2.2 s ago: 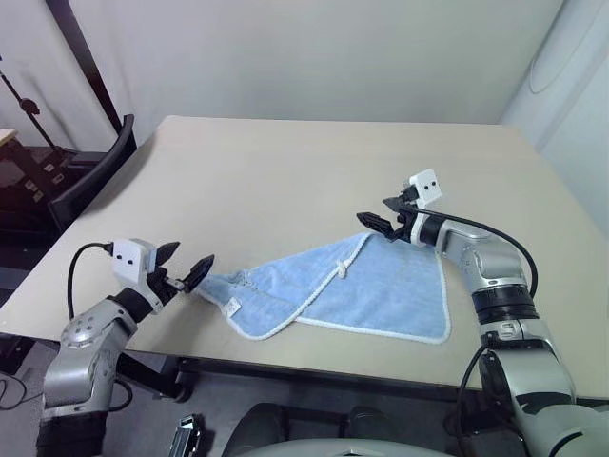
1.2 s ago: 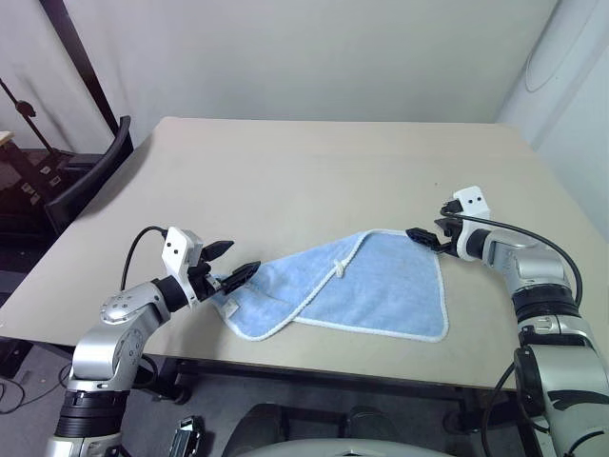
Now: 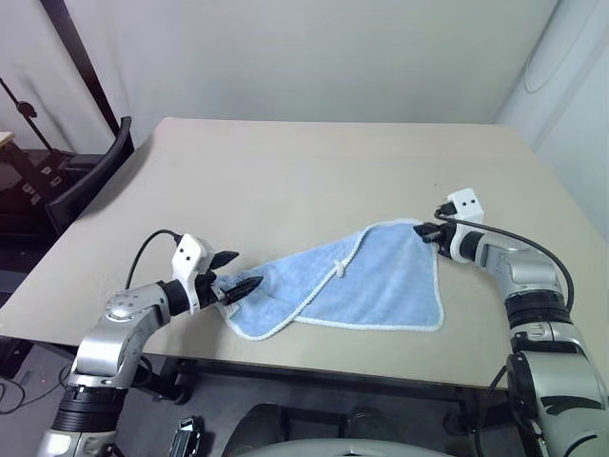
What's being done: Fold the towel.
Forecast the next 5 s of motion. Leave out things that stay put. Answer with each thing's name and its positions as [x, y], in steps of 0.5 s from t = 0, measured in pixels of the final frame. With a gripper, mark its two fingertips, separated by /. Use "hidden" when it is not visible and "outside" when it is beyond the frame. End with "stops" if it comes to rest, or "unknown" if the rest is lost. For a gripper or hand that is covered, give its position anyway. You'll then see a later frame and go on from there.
light blue towel: [337, 282] [345, 244] [346, 238] [348, 239] [349, 242] [348, 245] [348, 245] [348, 246] [327, 230] [305, 187] [302, 168]
left gripper: [239, 253]/[263, 277] [279, 259]/[299, 290] [299, 273]/[316, 307] [305, 280]/[319, 310] [303, 284]/[308, 293] [290, 267]/[298, 286] [306, 289]/[313, 320] [306, 300]/[310, 311] [254, 231]/[257, 236] [199, 150]/[201, 155] [184, 153]/[185, 157]
right gripper: [413, 227]/[420, 226] [422, 166]/[426, 165] [431, 156]/[435, 154] [430, 158]/[434, 156] [432, 164]/[436, 162] [430, 170]/[434, 168] [429, 172]/[432, 170] [432, 176]/[436, 174] [434, 173]/[438, 171] [428, 143]/[432, 141] [423, 134]/[427, 132]

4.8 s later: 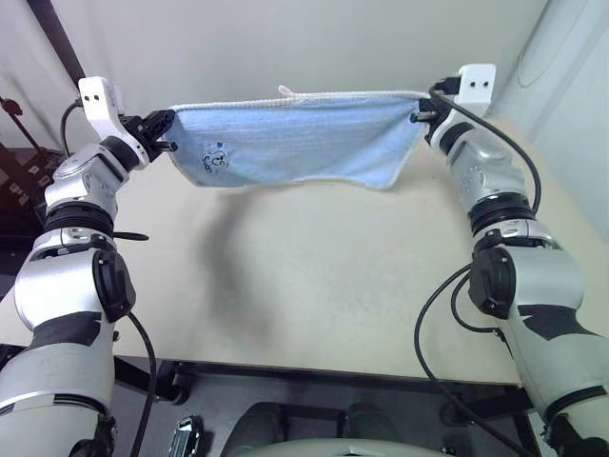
light blue towel: [295, 140] [312, 209] [316, 264] [303, 266] [301, 254] [306, 202] [313, 224] [320, 247] [325, 268] [322, 269] [308, 263]
left gripper: [173, 110]/[174, 115] [201, 216]/[202, 220] [194, 276]/[196, 280] [173, 257]/[175, 260] [184, 236]/[186, 239] [190, 166]/[191, 169] [194, 201]/[195, 204] [198, 236]/[199, 240] [200, 272]/[202, 275] [186, 248]/[187, 252] [198, 227]/[201, 229]
right gripper: [419, 101]/[422, 99] [429, 183]/[434, 181] [439, 249]/[445, 248] [414, 240]/[420, 238] [396, 229]/[401, 228] [430, 161]/[435, 159] [441, 198]/[445, 196] [451, 236]/[456, 234] [463, 274]/[468, 272] [451, 259]/[456, 257] [419, 248]/[423, 247]

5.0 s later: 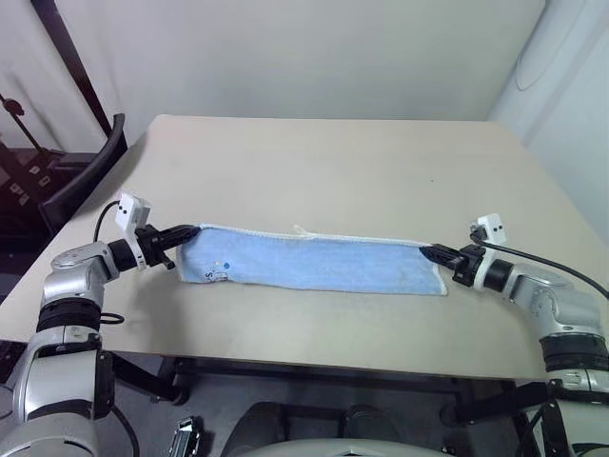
light blue towel: [308, 263] [314, 264] [313, 264] [311, 264] [310, 263] [377, 259] [341, 267] [328, 267] [330, 268] stops
left gripper: [198, 227]/[201, 229] [203, 232]/[219, 242] [199, 238]/[216, 251] [205, 250]/[220, 267] [215, 250]/[230, 268] [217, 252]/[232, 269] [224, 248]/[239, 266] [226, 250]/[242, 268] [238, 244]/[252, 259] [297, 224]/[301, 229] [347, 258]/[351, 262]
right gripper: [419, 248]/[423, 247] [405, 238]/[422, 232] [418, 250]/[433, 256] [422, 271]/[432, 288] [421, 258]/[426, 264] [494, 248]/[499, 252] [407, 251]/[413, 254] [356, 263]/[363, 263] [359, 245]/[369, 239] [369, 229]/[373, 229] [371, 244]/[374, 243]

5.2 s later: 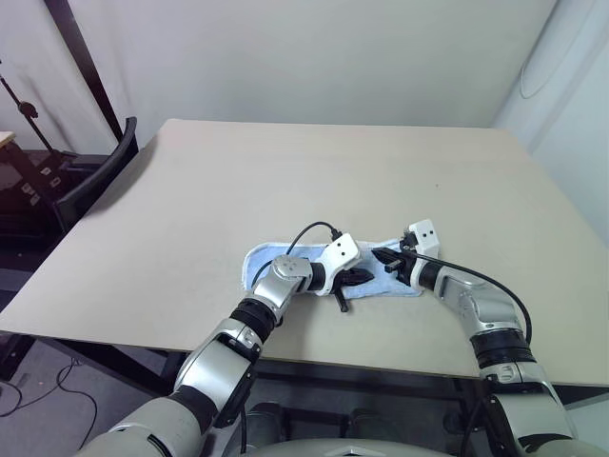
light blue towel: [333, 268] [327, 268] [329, 268] [327, 268] [323, 268] [325, 267] [328, 267] [331, 267] [345, 263] [364, 264] [368, 267]
left gripper: [371, 273]/[375, 277] [307, 247]/[316, 258] [247, 274]/[255, 272] [245, 288]/[258, 269] [245, 294]/[256, 273] [247, 296]/[256, 276] [257, 283]/[262, 273] [258, 268]/[262, 263] [300, 257]/[303, 256] [368, 265]/[372, 266] [391, 267]/[397, 277]
right gripper: [371, 250]/[375, 249] [372, 236]/[376, 236] [363, 233]/[367, 233] [364, 237]/[368, 237] [367, 239]/[371, 239] [368, 239]/[373, 239] [372, 237]/[377, 237] [382, 231]/[387, 231] [397, 229]/[401, 229] [418, 234]/[421, 234] [429, 236]/[432, 236]

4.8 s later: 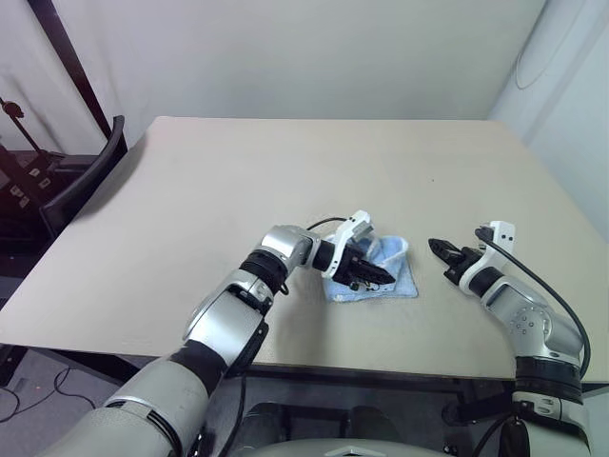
light blue towel: [369, 268] [366, 266] [368, 266] [372, 267] [373, 268] [369, 267] [369, 267] [404, 256] [449, 243] [495, 229] [501, 235]
left gripper: [392, 278]/[396, 281] [389, 254]/[398, 273] [344, 231]/[353, 253] [335, 242]/[337, 246] [368, 276]/[371, 279] [334, 256]/[336, 260] [301, 244]/[303, 248] [305, 245]/[307, 248] [311, 246]/[313, 249] [318, 247]/[320, 250] [315, 253]/[317, 256]
right gripper: [428, 240]/[432, 240] [429, 232]/[433, 232] [399, 211]/[404, 209] [367, 224]/[371, 221] [365, 258]/[369, 256] [382, 236]/[386, 238] [389, 256]/[394, 258] [418, 253]/[423, 256] [459, 246]/[464, 249] [501, 240]/[504, 243] [501, 248]/[507, 252]

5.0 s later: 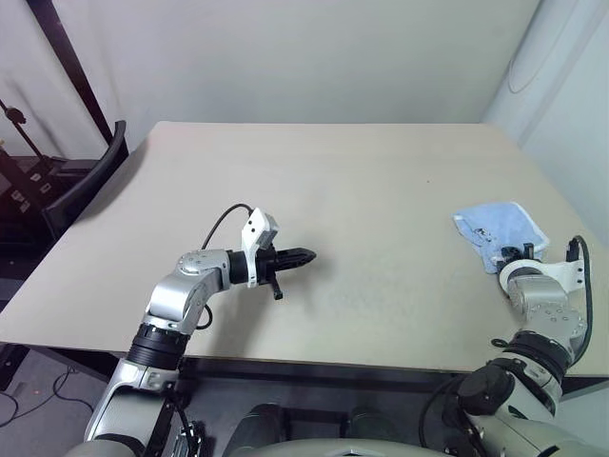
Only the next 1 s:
right gripper: [501, 248]/[507, 252] [526, 244]/[528, 264] [526, 244]/[528, 264]

